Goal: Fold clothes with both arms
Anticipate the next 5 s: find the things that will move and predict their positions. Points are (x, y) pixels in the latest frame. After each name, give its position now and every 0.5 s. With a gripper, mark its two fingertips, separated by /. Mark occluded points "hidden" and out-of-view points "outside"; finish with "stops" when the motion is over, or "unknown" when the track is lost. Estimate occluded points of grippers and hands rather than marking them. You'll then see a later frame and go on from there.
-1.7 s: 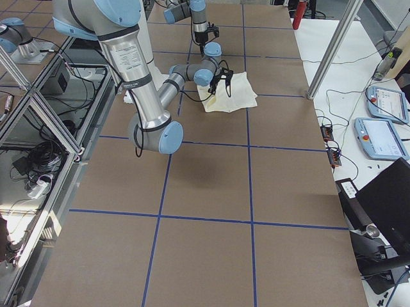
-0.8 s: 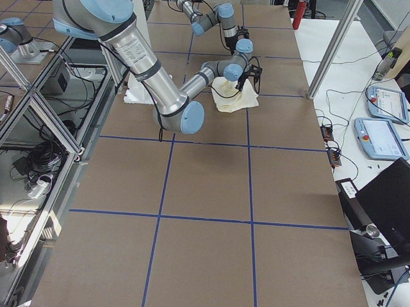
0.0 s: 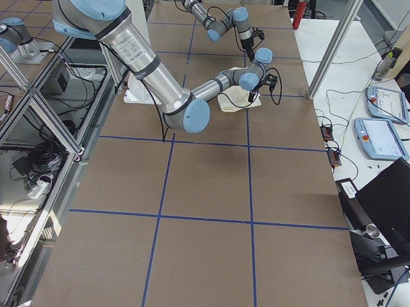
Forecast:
robot's left gripper: (252, 63)/(254, 66) (248, 54)/(250, 59) (245, 49)/(247, 53) (243, 47)/(245, 51) (242, 47)/(244, 51) (241, 47)/(243, 51) (230, 58)/(231, 61) (234, 67)/(235, 69) (235, 72)/(236, 74) (232, 77)/(232, 78) (224, 76)/(224, 78)
robot's right gripper: (253, 92)/(250, 101) (244, 81)/(241, 93) (226, 80)/(223, 90) (234, 87)/(234, 96) (250, 92)/(251, 101) (262, 90)/(263, 100) (271, 88)/(272, 99) (273, 92)/(274, 104) (274, 93)/(276, 105) stops

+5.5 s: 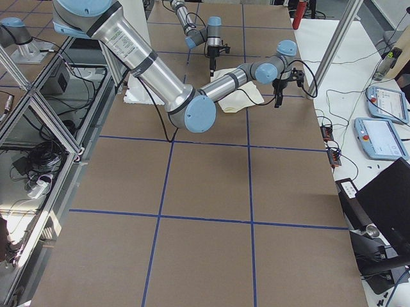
robot's left gripper: (214, 76)/(212, 77) (205, 80)/(204, 81) (198, 70)/(196, 71) (213, 55)/(211, 56) (232, 28)/(228, 32) outside/(240, 7) outside outside/(231, 0) stops
robot's right gripper: (275, 95)/(276, 107) (276, 95)/(277, 108) (276, 99)/(278, 112) (270, 109)/(271, 123) (267, 133)/(270, 149) (257, 163)/(260, 182) (233, 175)/(233, 195) (223, 178)/(223, 200) (220, 181)/(219, 203) (217, 185)/(216, 208) (222, 192)/(223, 216)

